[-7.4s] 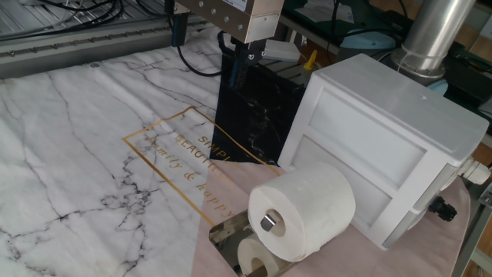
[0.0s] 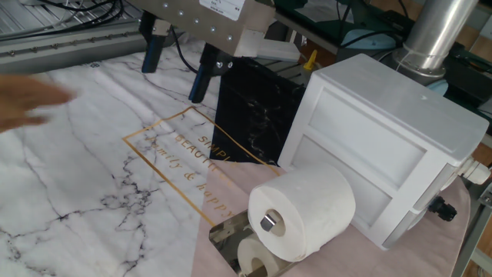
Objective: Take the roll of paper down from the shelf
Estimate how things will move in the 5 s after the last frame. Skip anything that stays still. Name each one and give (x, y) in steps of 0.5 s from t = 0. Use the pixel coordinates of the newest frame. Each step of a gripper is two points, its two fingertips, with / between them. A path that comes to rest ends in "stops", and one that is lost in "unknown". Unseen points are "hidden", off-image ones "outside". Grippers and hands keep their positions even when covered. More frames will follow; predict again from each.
robot gripper with blue fingers: (148, 72)/(195, 102) (182, 86)/(198, 95) (197, 88)/(206, 93) (209, 83)/(218, 87) (206, 77)/(215, 81) (204, 82)/(213, 86) (212, 94)/(222, 97) (220, 104)/(231, 107) (224, 109)/(235, 112) (227, 110)/(237, 113) (230, 111)/(240, 114)

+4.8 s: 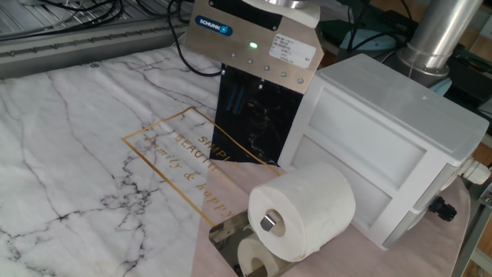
robot gripper with blue fingers: (228, 110)/(238, 113) (237, 113)/(247, 117) (231, 108)/(241, 112) (221, 102)/(230, 107) (221, 111)/(230, 117) (241, 149)/(251, 155) (276, 189)/(285, 196) (284, 192)/(293, 200) (286, 191)/(295, 199) (283, 193)/(292, 201) (278, 195)/(288, 204)

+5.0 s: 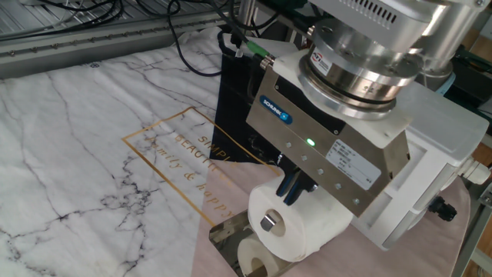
robot gripper with blue fingers: (278, 195)/(288, 204) (275, 194)/(284, 203) (296, 183)/(310, 196) (297, 166)/(331, 199) (275, 166)/(322, 217) (258, 167)/(316, 232) (261, 171)/(320, 235) (263, 173)/(320, 236) (263, 178)/(320, 241) (264, 181)/(321, 243) (268, 182)/(325, 244)

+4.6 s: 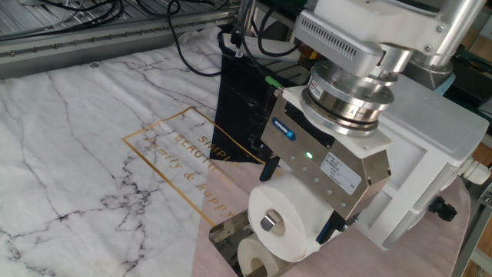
white toilet paper roll: (302, 212) (302, 212) (301, 212) (301, 213) (300, 214) (297, 216) (292, 219) (291, 220) (288, 221) (288, 218) (288, 216)
robot gripper with blue fingers: (264, 181)/(321, 243) (268, 182)/(326, 243) (269, 182)/(327, 241) (269, 183)/(328, 243) (269, 185)/(328, 245) (265, 189)/(324, 249) (261, 189)/(317, 252) (260, 192)/(317, 256) (257, 193)/(312, 256) (257, 190)/(310, 252) (258, 188)/(309, 250)

